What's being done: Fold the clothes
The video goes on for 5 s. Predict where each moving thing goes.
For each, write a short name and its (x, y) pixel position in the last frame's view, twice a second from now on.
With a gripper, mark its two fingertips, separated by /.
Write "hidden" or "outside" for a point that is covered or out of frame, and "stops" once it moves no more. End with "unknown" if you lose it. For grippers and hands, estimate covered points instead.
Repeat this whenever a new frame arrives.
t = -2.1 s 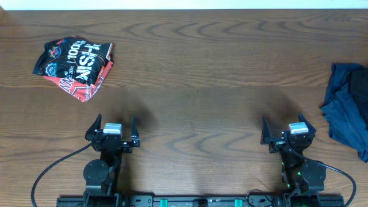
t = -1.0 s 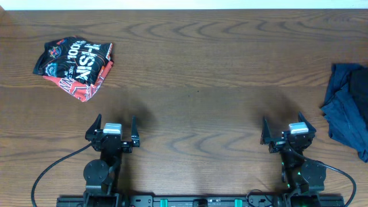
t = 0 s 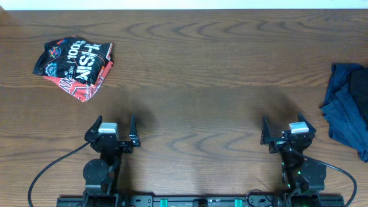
black t-shirt with white logo: (361, 93) (361, 93) (361, 93) (361, 93) hidden hidden (363, 52) (216, 44) (204, 62) (191, 64) (190, 64)
robot's left gripper: (102, 117)/(132, 117) (101, 113)/(131, 111) (99, 114)/(131, 112) (99, 111)/(130, 108) (99, 109)/(130, 106) (99, 108)/(130, 105) (98, 105)/(130, 102) (98, 104)/(130, 102) (98, 104)/(130, 102) (99, 101)/(131, 99) (131, 93)/(154, 92)
robot's right gripper: (264, 117)/(297, 113) (271, 106)/(305, 103) (274, 80)/(307, 78) (346, 87)/(364, 92) (352, 90)/(367, 96) (359, 91)/(359, 91) (358, 62)/(358, 62) (236, 43)/(236, 43) (207, 62)/(207, 62) (176, 51)/(188, 36) (225, 44)/(255, 35)

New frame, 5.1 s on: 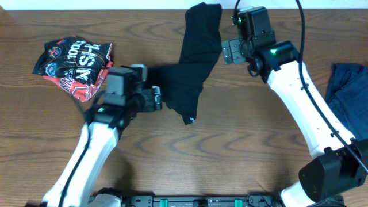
black t-shirt with white logo: (190, 64) (191, 64) (191, 64) (191, 64) (191, 64) (191, 64) (176, 82) (145, 113) (137, 90) (137, 85) (139, 86)
robot's left gripper: (140, 94)/(161, 93) (161, 99)/(176, 96) (164, 103)/(178, 100) (169, 96)/(179, 94) (168, 93)/(178, 91) (171, 95)/(175, 94) (159, 108)/(160, 108) (139, 85)/(140, 85) (112, 53)/(113, 53) (111, 38)/(112, 38) (108, 36)/(109, 37)
robot's right gripper: (229, 46)/(260, 38) (239, 48)/(267, 43) (239, 49)/(267, 44) (240, 49)/(266, 44) (240, 49)/(266, 44) (240, 50)/(266, 45) (242, 52)/(264, 48) (211, 72)/(229, 64) (184, 95)/(201, 82) (178, 98)/(192, 80) (174, 88)/(174, 88)

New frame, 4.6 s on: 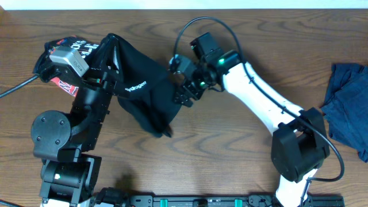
black t-shirt with white logo: (138, 85) (140, 86) (173, 75) (206, 64) (208, 74) (201, 79) stops
robot's left gripper: (111, 38)/(112, 38) (109, 37)/(109, 38) (119, 41)/(120, 41) (130, 35)/(131, 35) (142, 52)/(142, 52) stops
robot's right gripper: (173, 100)/(185, 81) (178, 86)/(178, 86) (256, 44)/(256, 44) (267, 34)/(267, 34) (276, 47)/(285, 44) (243, 72)/(251, 67) (225, 87)/(233, 83) (229, 83)/(237, 82) (228, 82)/(237, 83) (225, 81)/(234, 84) (225, 81)/(234, 85)

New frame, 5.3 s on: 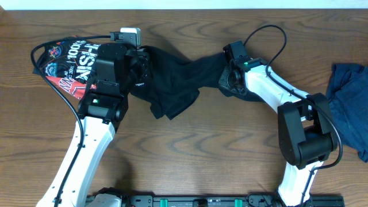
black t-shirt with white logo: (200, 79) (204, 74) (203, 70) (202, 71) (209, 73) (215, 15) (209, 64) (213, 84) (213, 86) (213, 79) (213, 79)
robot's left gripper: (143, 50)/(144, 50) (142, 49)/(143, 49) (105, 37)/(106, 37) (98, 44)/(99, 44) (130, 23)/(131, 22) outside (140, 80)/(141, 80) (144, 134)/(144, 134) (143, 119)/(143, 119) (143, 86)/(144, 86) (143, 85)/(144, 85)
robot's right gripper: (229, 84)/(229, 85) (245, 75)/(245, 75) (322, 41)/(322, 41) (339, 38)/(339, 38) (303, 18)/(303, 18) outside (303, 81)/(303, 81) (308, 119)/(308, 119) (307, 108)/(307, 108) (298, 91)/(298, 91) (294, 88)/(294, 88)

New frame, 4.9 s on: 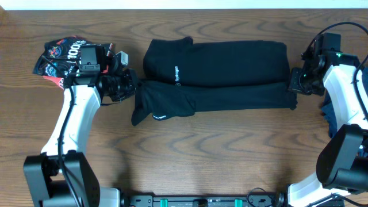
black t-shirt with white logo: (213, 79) (213, 79) (213, 79) (213, 79) (214, 81) (215, 85) (213, 88) stops
robot's left gripper: (143, 85)/(143, 85) (153, 80)/(153, 80) (143, 86)/(155, 82) (150, 99)/(162, 96) (141, 115)/(153, 112) (138, 120)/(139, 120) (128, 125)/(135, 124) (124, 107)/(137, 104) (157, 109)/(171, 110) (182, 117)/(195, 121) (190, 119)/(197, 121)
robot's right gripper: (295, 88)/(295, 88) (292, 83)/(293, 83) (288, 88)/(301, 91) (282, 100)/(292, 102) (291, 112)/(291, 112) (298, 116)/(298, 116) (299, 119)/(299, 119) (299, 119)/(300, 119) stops

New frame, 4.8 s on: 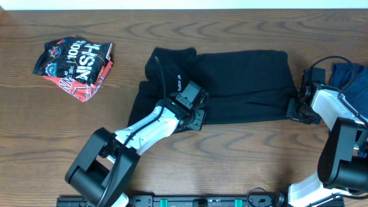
robot's left gripper: (187, 115)/(201, 120) (192, 120)/(194, 120) (192, 102)/(194, 102) (196, 86)/(198, 86) (182, 78)/(194, 81) (160, 106)/(171, 107) (154, 107)/(165, 106) (162, 107)/(163, 107) (146, 98)/(157, 94) (154, 103)/(158, 102) (150, 107)/(155, 106)
robot's right gripper: (298, 118)/(302, 119) (298, 118)/(302, 119) (298, 118)/(302, 119) (298, 118)/(302, 119) (297, 118)/(303, 119) (297, 117)/(304, 119) (297, 117)/(304, 119) (297, 117)/(304, 119) (297, 117)/(304, 119) (297, 113)/(307, 116) (295, 95)/(306, 98)

